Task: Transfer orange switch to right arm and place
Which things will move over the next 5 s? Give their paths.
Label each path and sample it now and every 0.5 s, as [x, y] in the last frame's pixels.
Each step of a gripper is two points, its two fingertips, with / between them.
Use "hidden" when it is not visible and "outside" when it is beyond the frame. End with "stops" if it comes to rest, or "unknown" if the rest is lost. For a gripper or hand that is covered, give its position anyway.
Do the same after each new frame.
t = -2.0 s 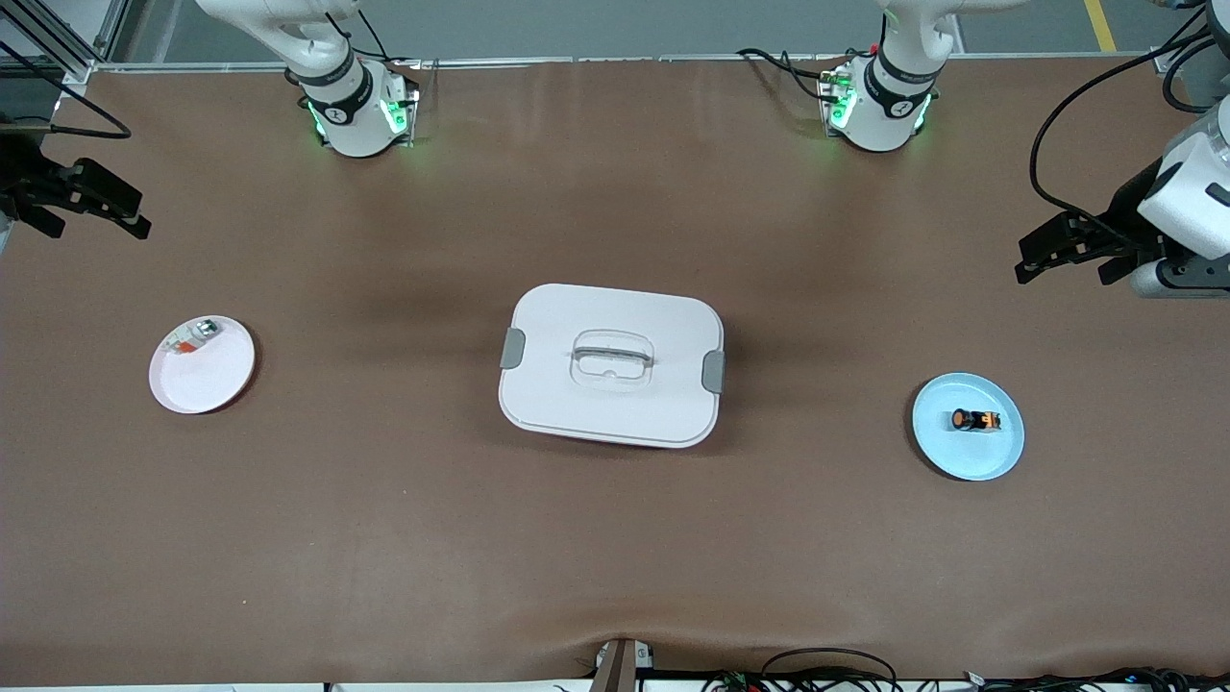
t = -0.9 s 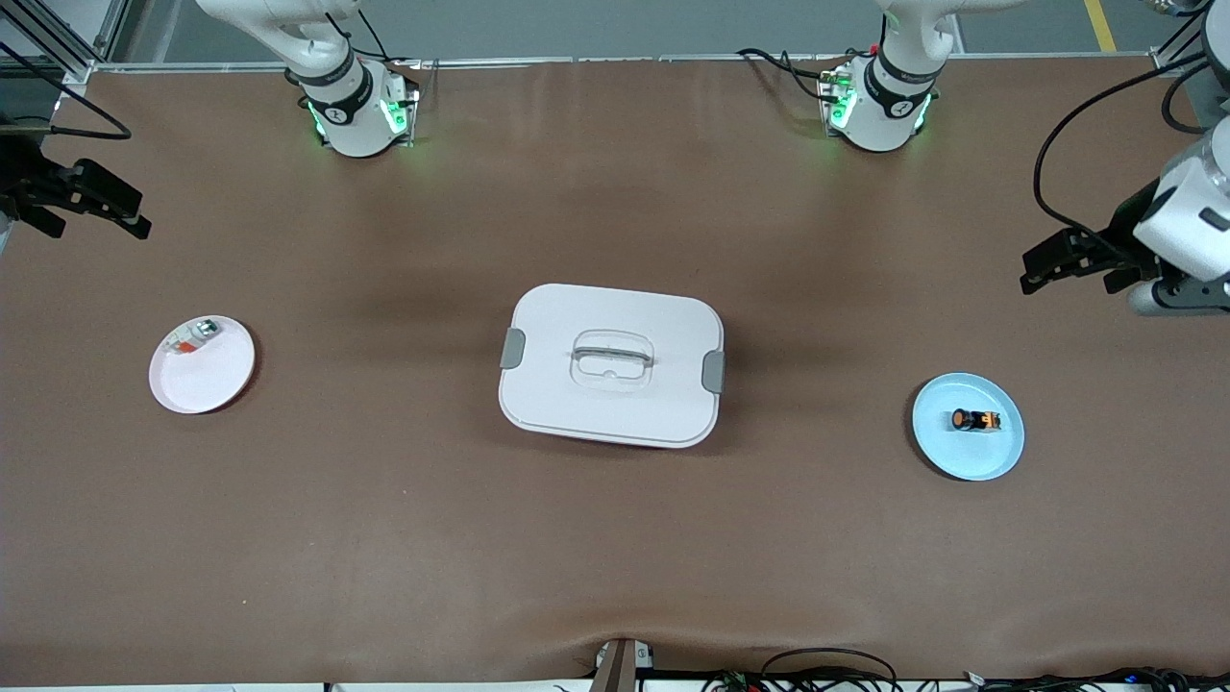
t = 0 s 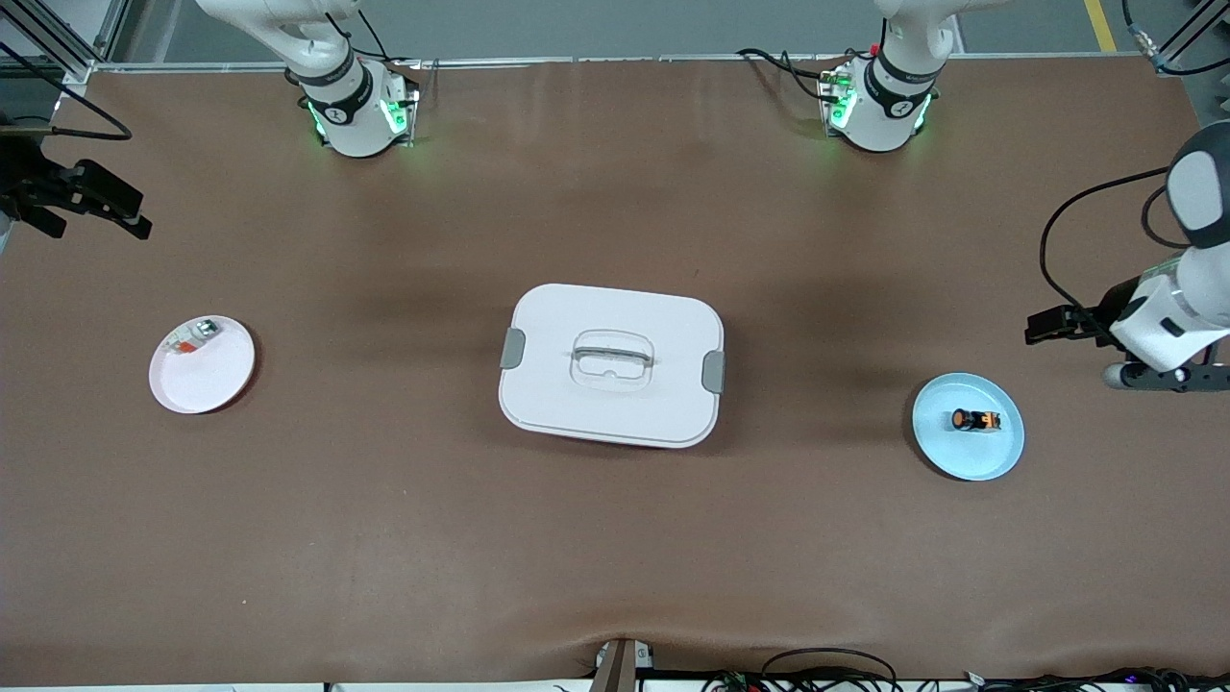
robot's left gripper: [1032, 338]/[1097, 340] [1017, 366]/[1077, 370] [993, 403]/[1049, 407] [981, 420]/[1033, 421] [966, 421]/[1015, 422] [956, 415]/[1004, 416] [955, 417]/[1002, 418] [953, 418]/[999, 418] [956, 420]/[991, 421] [966, 429]/[1002, 429] [961, 414]/[998, 409]

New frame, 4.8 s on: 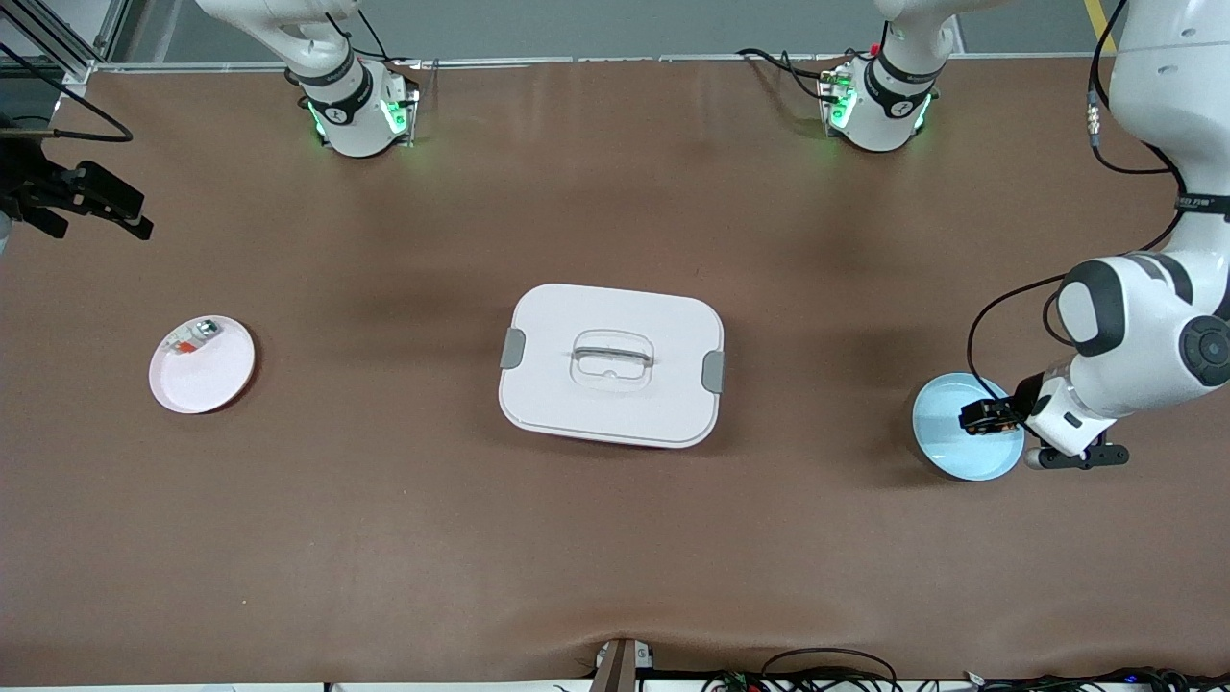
orange and black switch: [984, 417] [928, 387] [868, 354] [761, 314] [669, 293] [595, 274] [565, 262] [569, 265] [561, 257] [548, 248] [529, 242]
robot's left gripper: [965, 422]/[1003, 420] [931, 397]/[965, 386] [848, 368]/[878, 344] [745, 329]/[773, 298] [640, 317]/[658, 280] [567, 308]/[575, 264] [539, 299]/[543, 252] [555, 311]/[550, 260] [547, 301]/[542, 252] [545, 299]/[540, 251] [512, 279]/[512, 234]
robot's right gripper: [68, 231]/[146, 233] [68, 231]/[147, 233] [68, 232]/[146, 233] [67, 233]/[146, 234] [71, 233]/[149, 234] [77, 233]/[153, 233] [79, 233]/[155, 233] [80, 237]/[156, 236] [103, 242]/[179, 239] [157, 248]/[225, 233] [264, 258]/[314, 233]

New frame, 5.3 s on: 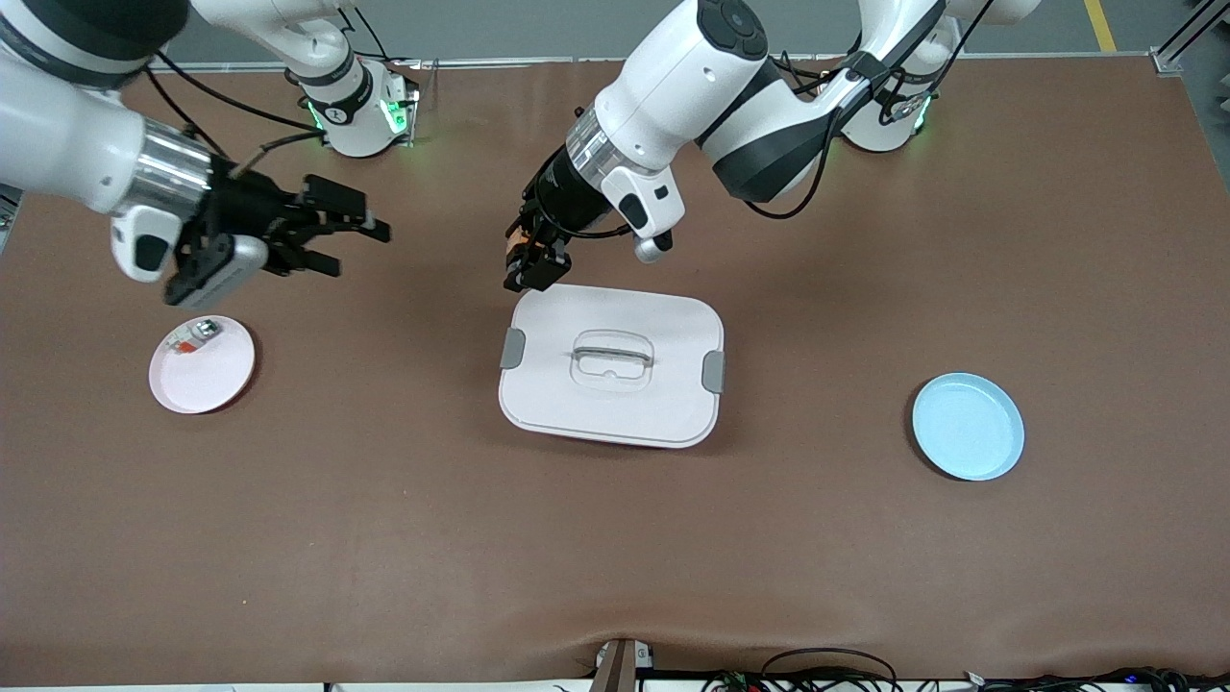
orange and black switch: [521, 244] [509, 238] [509, 238] [509, 244] [509, 246] [509, 246] [509, 246] [506, 249] [504, 252] [496, 265] [441, 293]
robot's right gripper: [342, 268]/[388, 236] [431, 277]/[473, 246] [449, 277]/[487, 249] [465, 270]/[503, 240] [478, 270]/[517, 238] [483, 274]/[523, 242] [486, 278]/[524, 248] [508, 268]/[525, 253] [508, 268]/[525, 253] [505, 273]/[521, 257] [449, 297]/[468, 278]

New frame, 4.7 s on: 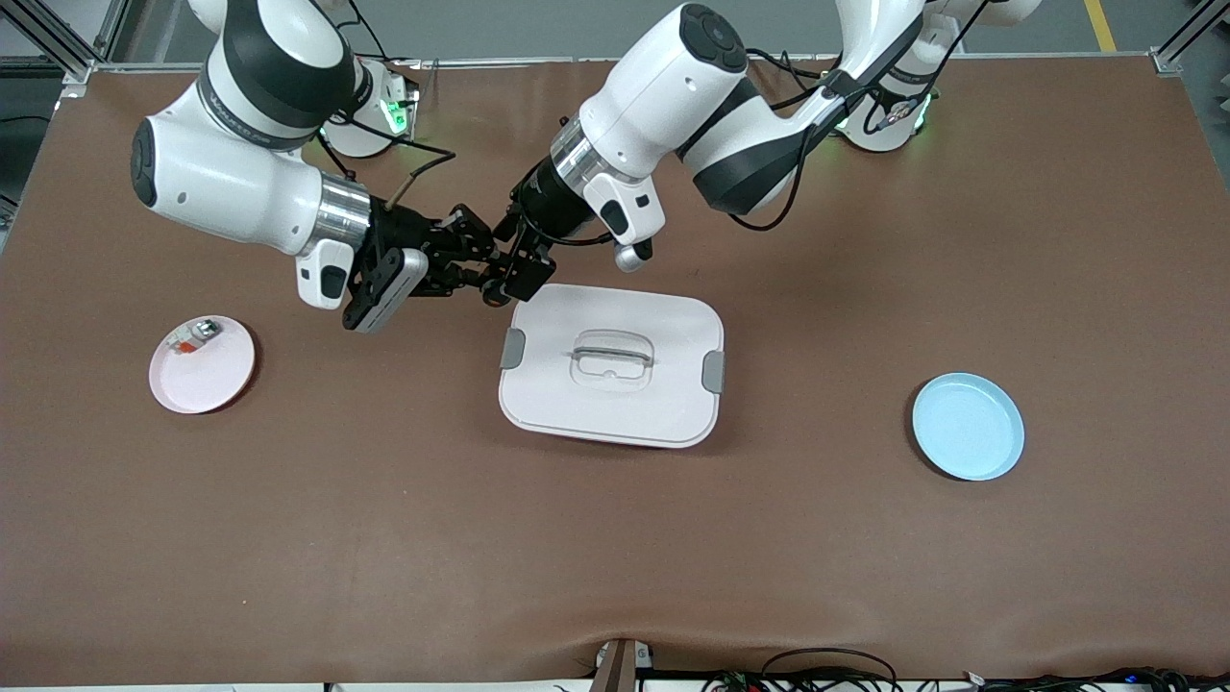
orange and black switch: [488, 277] [415, 302] [329, 316] [259, 323] [216, 340] [195, 346] [191, 354] [197, 360] [204, 364] [205, 370] [205, 376]
robot's left gripper: [493, 297]/[496, 240] [529, 303]/[538, 251] [643, 327]/[654, 281] [746, 369]/[748, 320] [765, 378]/[765, 328] [813, 397]/[808, 345] [827, 382]/[838, 336] [873, 363]/[909, 335] [922, 355]/[976, 345] [965, 331]/[1025, 323] [1029, 302]/[1094, 293]
robot's right gripper: [494, 282]/[511, 264] [420, 303]/[438, 282] [316, 320]/[332, 297] [234, 328]/[248, 304] [198, 351]/[211, 328] [175, 356]/[185, 334] [169, 367]/[177, 346] [183, 371]/[190, 350] [189, 376]/[195, 355] [193, 381]/[199, 361] [189, 386]/[196, 366]

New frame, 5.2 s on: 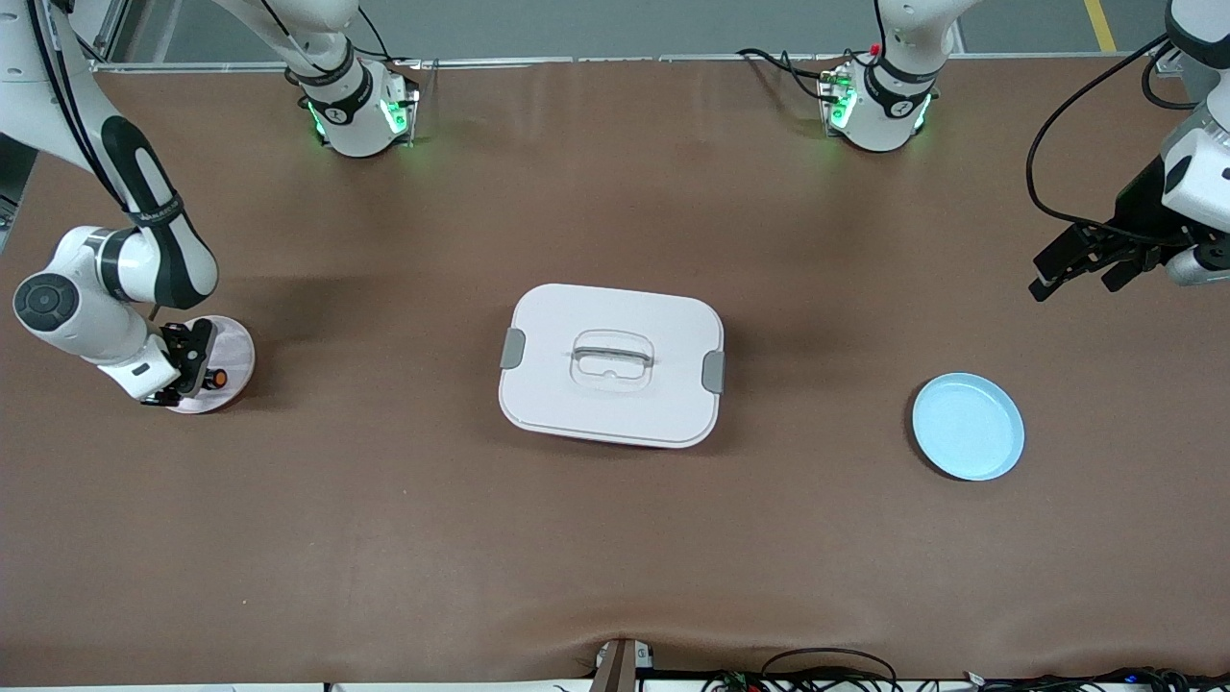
robot's left gripper: [1037, 297]/[1104, 288] [1042, 300]/[1108, 290] [1047, 299]/[1112, 289] [1043, 288]/[1105, 280] [1026, 288]/[1088, 280] [1040, 291]/[1101, 277] [1042, 282]/[1102, 265] [1029, 272]/[1090, 254] [979, 258]/[1044, 246] [915, 241]/[984, 235] [969, 255]/[1042, 253]
robot's right gripper: [183, 394]/[192, 364] [157, 397]/[174, 349] [130, 374]/[164, 329] [95, 358]/[139, 314] [73, 349]/[124, 307] [118, 332]/[177, 297] [148, 323]/[215, 297] [179, 317]/[249, 301] [177, 303]/[248, 295] [152, 300]/[225, 294] [137, 286]/[212, 282]

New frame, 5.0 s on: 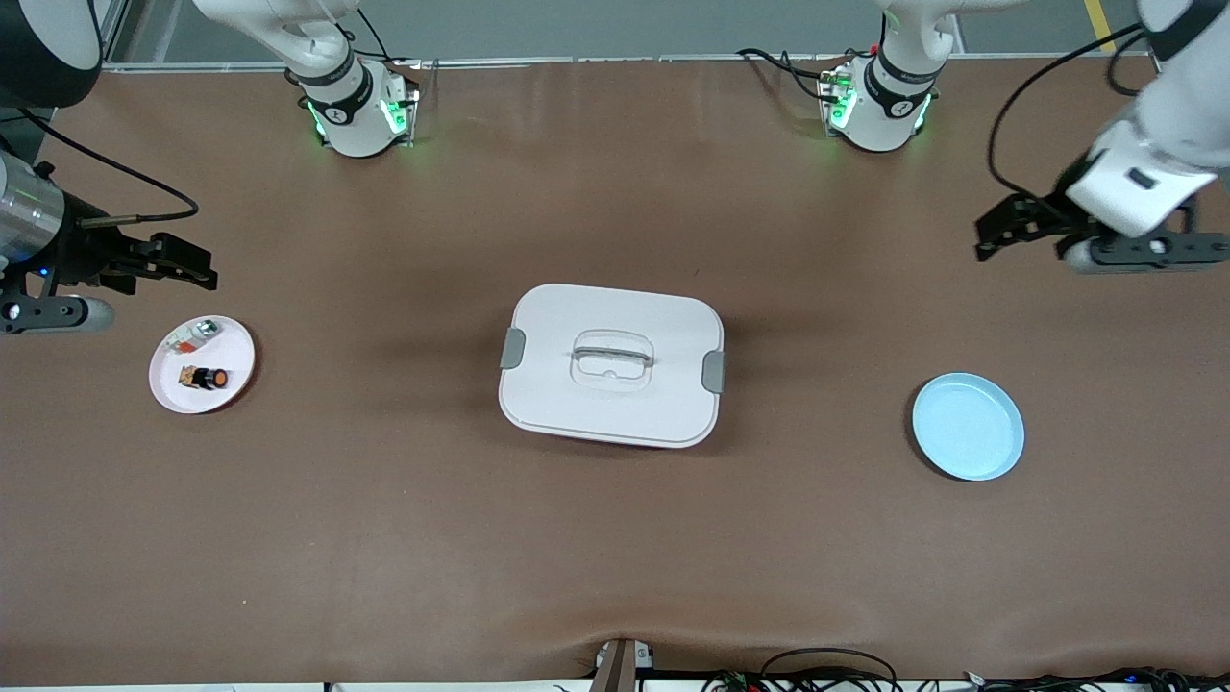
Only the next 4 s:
robot's left gripper: [979, 256]/[1053, 254] [1029, 257]/[1105, 257] [1025, 258]/[1102, 258] [1020, 261]/[1095, 262] [1016, 260]/[1091, 261] [1021, 259]/[1097, 260] stops
robot's right gripper: [137, 286]/[211, 282] [132, 273]/[207, 265] [117, 266]/[192, 256] [108, 262]/[185, 251] [98, 249]/[175, 239] [82, 243]/[160, 234] [84, 236]/[162, 227] [88, 226]/[167, 217] [79, 229]/[158, 221]

